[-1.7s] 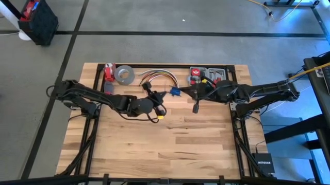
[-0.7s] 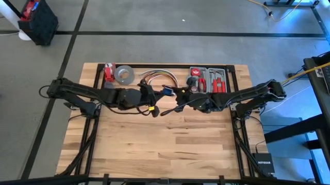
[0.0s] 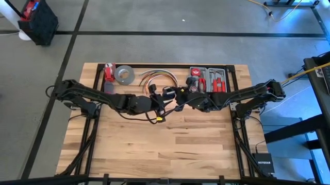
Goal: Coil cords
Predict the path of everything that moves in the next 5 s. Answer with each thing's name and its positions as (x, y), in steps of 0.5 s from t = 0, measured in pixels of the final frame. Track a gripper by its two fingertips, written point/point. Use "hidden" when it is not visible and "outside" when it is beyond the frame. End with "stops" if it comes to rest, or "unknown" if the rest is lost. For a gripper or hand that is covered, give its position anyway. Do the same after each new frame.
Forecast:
blue spool: (169, 93) (170, 99) (171, 104) (169, 106) (168, 107) (167, 109) stops
thin white cord: (168, 91) (169, 96) (170, 102) stops
robot's left gripper: (172, 99)/(172, 100) (168, 105)/(169, 109) (164, 109)/(165, 114) (161, 111)/(162, 115) (161, 110)/(162, 114) (161, 110)/(162, 114) (161, 110)/(162, 114) (161, 109)/(162, 113) (165, 104)/(166, 107) (168, 109)/(168, 110) (166, 110)/(166, 110)
robot's right gripper: (172, 87)/(172, 87) (177, 91)/(177, 91) (176, 100)/(176, 100) (172, 107)/(172, 106) (170, 108)/(170, 108) (171, 104)/(171, 104) (172, 106)/(172, 103) (182, 118)/(181, 114) (179, 114)/(179, 110) stops

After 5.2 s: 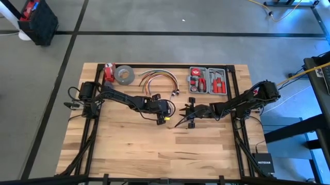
blue spool: (166, 110) (166, 110) (166, 110) (166, 110) (166, 110) (166, 109) (166, 106) stops
robot's left gripper: (166, 110)/(166, 110) (166, 110)/(166, 110) (166, 110)/(166, 110) (166, 110)/(166, 110) (167, 112)/(167, 113) (165, 111)/(165, 115) (163, 108)/(163, 111) (163, 104)/(163, 107) (165, 102)/(165, 102) (165, 99)/(165, 99) (164, 103)/(164, 103)
robot's right gripper: (179, 114)/(179, 111) (179, 113)/(180, 109) (175, 115)/(176, 111) (172, 116)/(172, 112) (173, 116)/(173, 112) (174, 116)/(173, 112) (173, 116)/(173, 112) (173, 116)/(173, 112) (174, 114)/(174, 110) (179, 103)/(180, 98) (177, 106)/(178, 100)

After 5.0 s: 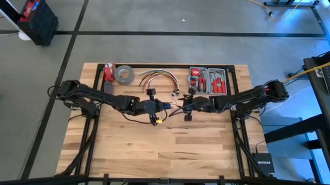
blue spool: (167, 106) (167, 105) (165, 100) (161, 95) (164, 104) (164, 105) (165, 101) (167, 103) stops
thin white cord: (173, 102) (171, 107) (167, 111) (168, 97) (171, 104) (170, 104) (168, 108) (170, 109) (172, 106) (171, 105) (167, 110)
robot's left gripper: (164, 103)/(164, 103) (164, 103)/(164, 103) (164, 96)/(164, 96) (158, 93)/(158, 93) (161, 101)/(161, 101) (162, 103)/(162, 103) (160, 102)/(161, 102) (165, 99)/(165, 99) (163, 104)/(163, 104) stops
robot's right gripper: (177, 106)/(178, 100) (175, 104)/(176, 103) (170, 118)/(170, 117) (182, 105)/(182, 104) (180, 107)/(181, 100) (173, 111)/(174, 105) (174, 105)/(174, 105) (173, 114)/(173, 114) (187, 99)/(189, 94) (177, 109)/(178, 103) (176, 107)/(176, 105)

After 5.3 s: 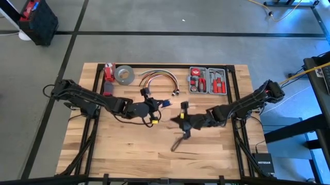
blue spool: (166, 103) (165, 105) (159, 95) (158, 92) (158, 97) (149, 89) (149, 89) (152, 95) (153, 97) (153, 97) (154, 100)
thin white cord: (165, 115) (176, 104) (173, 112) (174, 114) (182, 104) (174, 109) (174, 112) (178, 111) stops
robot's left gripper: (163, 101)/(163, 101) (163, 105)/(163, 105) (154, 95)/(154, 95) (156, 89)/(156, 89) (157, 98)/(157, 98) (146, 89)/(146, 89) (144, 84)/(144, 84) (148, 94)/(148, 94) (149, 95)/(149, 95) stops
robot's right gripper: (171, 117)/(171, 117) (190, 91)/(190, 91) (193, 101)/(193, 101) (182, 121)/(182, 121) (199, 86)/(199, 86) (198, 102)/(198, 102) (184, 119)/(184, 118) (194, 107)/(196, 102) (171, 106)/(173, 99) (162, 110)/(164, 104) (165, 104)/(166, 104)

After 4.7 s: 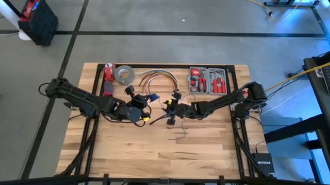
blue spool: (153, 97) (155, 102) (158, 86) (155, 80) (151, 76) (148, 74) (145, 72) (146, 75) (153, 82) (155, 86) (156, 89)
thin white cord: (179, 112) (179, 113) (175, 116) (175, 117) (175, 117) (175, 116) (176, 115) (177, 116) (179, 121) stops
robot's left gripper: (150, 95)/(150, 95) (151, 99)/(151, 99) (154, 86)/(154, 86) (152, 102)/(152, 102) (148, 74)/(148, 74) (141, 95)/(141, 95) (135, 81)/(135, 81) (142, 73)/(142, 73) (147, 78)/(147, 79) (152, 87)/(152, 87) (152, 88)/(152, 89)
robot's right gripper: (162, 108)/(163, 103) (170, 96)/(170, 96) (168, 114)/(168, 114) (185, 88)/(186, 87) (179, 111)/(179, 110) (194, 81)/(194, 80) (186, 89)/(186, 89) (190, 94)/(191, 88) (183, 100)/(184, 94) (161, 101)/(161, 95) (156, 99)/(157, 93)

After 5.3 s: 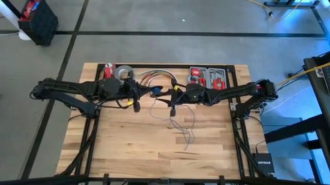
blue spool: (156, 91) (156, 82) (157, 73) (154, 85) (156, 63) (154, 81) (154, 80) stops
robot's left gripper: (152, 89)/(152, 89) (149, 93)/(149, 93) (152, 73)/(152, 74) (149, 84)/(149, 84) (152, 62)/(152, 62) (149, 78)/(149, 78) (145, 80)/(145, 80) (149, 78)/(149, 78) (150, 77)/(150, 77) stops
robot's right gripper: (156, 98)/(156, 95) (164, 88)/(164, 88) (164, 102)/(164, 102) (175, 85)/(175, 85) (173, 98)/(173, 98) (183, 83)/(184, 80) (179, 95)/(180, 89) (161, 99)/(162, 93) (151, 101)/(153, 96) (150, 99)/(151, 94) (151, 100)/(151, 100)

